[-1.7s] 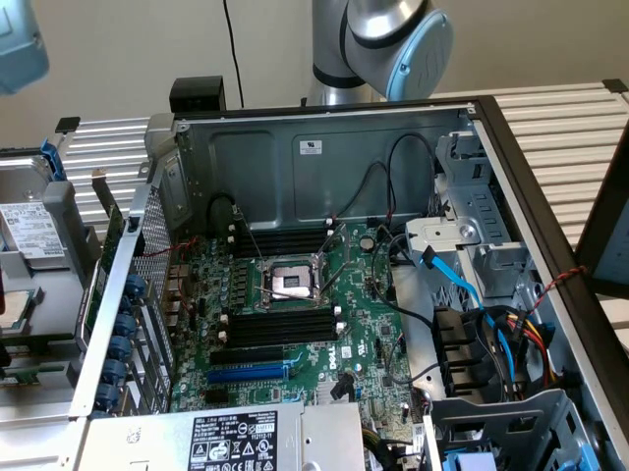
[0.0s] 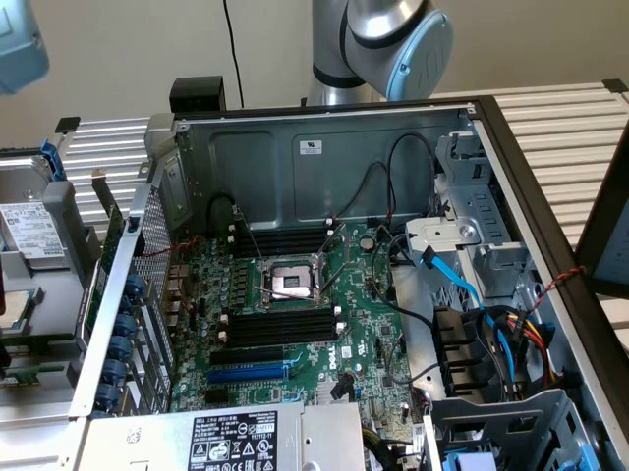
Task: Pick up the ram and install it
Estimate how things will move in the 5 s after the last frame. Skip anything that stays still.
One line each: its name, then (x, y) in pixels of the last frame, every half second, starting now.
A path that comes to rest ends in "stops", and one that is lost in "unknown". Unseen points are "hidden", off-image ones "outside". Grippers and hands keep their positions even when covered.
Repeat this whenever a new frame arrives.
green RAM stick: (22, 378) (22, 378) (22, 378) (22, 378) (22, 378) (22, 377) (22, 374) (21, 371) (20, 368) stops

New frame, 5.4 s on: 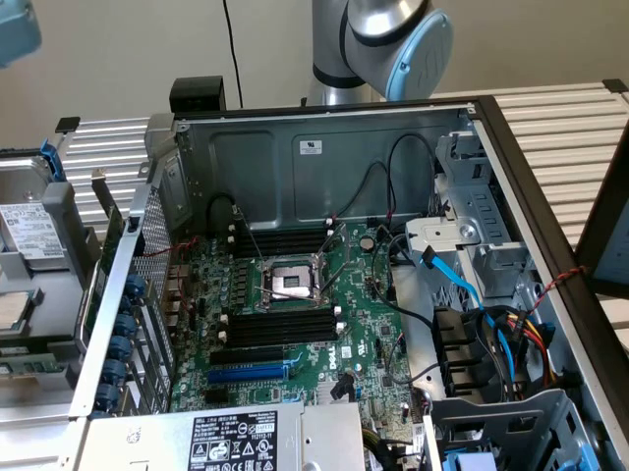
green RAM stick: (20, 364) (19, 363) (18, 361) (17, 354) (16, 348) (14, 342) (13, 337) (10, 328) (7, 311) (5, 297) (3, 284)

